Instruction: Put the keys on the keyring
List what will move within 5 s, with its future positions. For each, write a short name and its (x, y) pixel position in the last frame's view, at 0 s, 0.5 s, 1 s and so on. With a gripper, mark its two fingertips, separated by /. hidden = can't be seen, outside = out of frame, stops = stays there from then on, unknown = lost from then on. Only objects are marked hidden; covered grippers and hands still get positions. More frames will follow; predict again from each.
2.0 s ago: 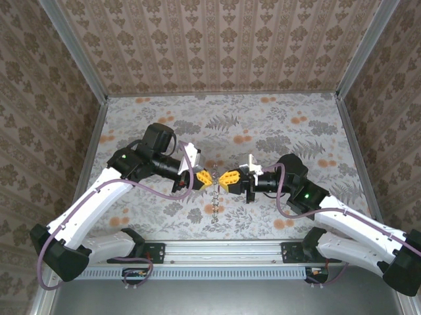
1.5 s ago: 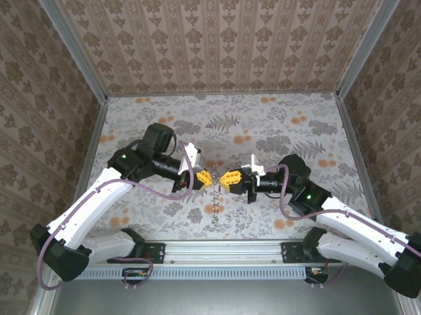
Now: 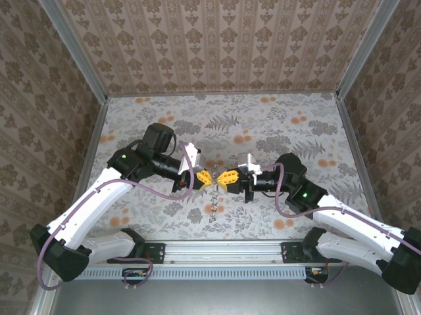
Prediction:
robot's right gripper: (218, 181)/(218, 181) (216, 181)/(216, 180) (215, 182)/(215, 181) (215, 183)/(215, 183) (216, 184)/(216, 183) (217, 192)/(217, 185) (224, 185)/(225, 179) (219, 187)/(219, 180) (217, 185)/(218, 177) (217, 182)/(218, 176) (220, 180)/(220, 180)

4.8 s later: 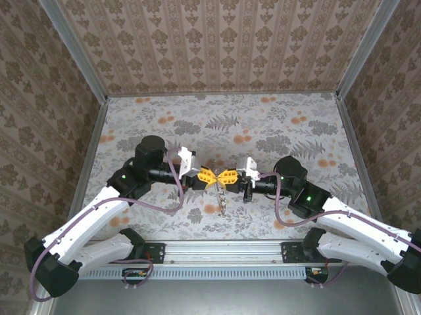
metal plate with keyrings: (219, 188) (220, 189) (220, 191) (221, 192) (220, 191) (219, 191) (221, 191) (223, 186) (224, 183) stops
robot's left gripper: (216, 181)/(216, 181) (214, 180)/(214, 187) (216, 180)/(216, 186) (218, 184)/(218, 185) (217, 183)/(217, 183) (217, 181)/(217, 181) (218, 181)/(218, 181) (218, 171)/(219, 180) (221, 168)/(222, 174) (224, 169)/(225, 173) (224, 171)/(224, 171)
robot's right gripper: (218, 179)/(218, 178) (221, 184)/(221, 184) (220, 185)/(220, 185) (221, 184)/(221, 183) (220, 187)/(221, 182) (221, 184)/(222, 179) (222, 182)/(222, 181) (227, 175)/(227, 174) stops

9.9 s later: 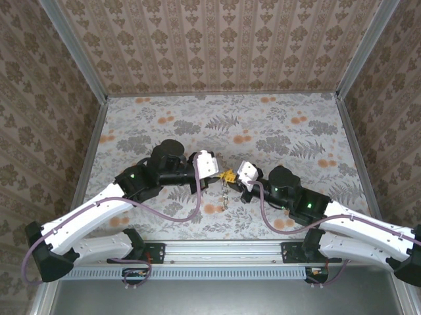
robot's left gripper: (223, 172)/(223, 172) (223, 171)/(223, 171) (216, 169)/(216, 169) (218, 179)/(218, 179) (220, 178)/(220, 178) (220, 176)/(220, 176) (220, 174)/(220, 174) (220, 177)/(220, 177) (220, 177)/(220, 177) (220, 176)/(220, 178) (214, 165)/(215, 175)
robot's right gripper: (225, 175)/(225, 175) (224, 185)/(225, 180) (234, 179)/(235, 176) (226, 185)/(227, 180) (222, 183)/(222, 180) (221, 183)/(222, 178) (222, 181)/(224, 174) (223, 177)/(225, 169) (219, 181)/(220, 175) (221, 177)/(221, 177) (226, 168)/(226, 167)

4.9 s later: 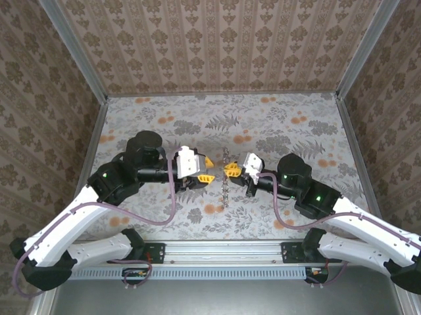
robot's left gripper: (213, 167)/(214, 177) (216, 166)/(217, 175) (222, 165)/(222, 171) (220, 166)/(221, 172) (221, 170)/(221, 170) (219, 171)/(219, 171) (222, 170)/(222, 170) stops
robot's right gripper: (225, 170)/(225, 169) (225, 170)/(225, 169) (224, 170)/(225, 170) (223, 171)/(224, 171) (223, 171)/(223, 170) (224, 176)/(225, 172) (223, 180)/(224, 176) (232, 181)/(234, 175) (228, 176)/(229, 172) (229, 174)/(230, 169) (227, 175)/(229, 168)

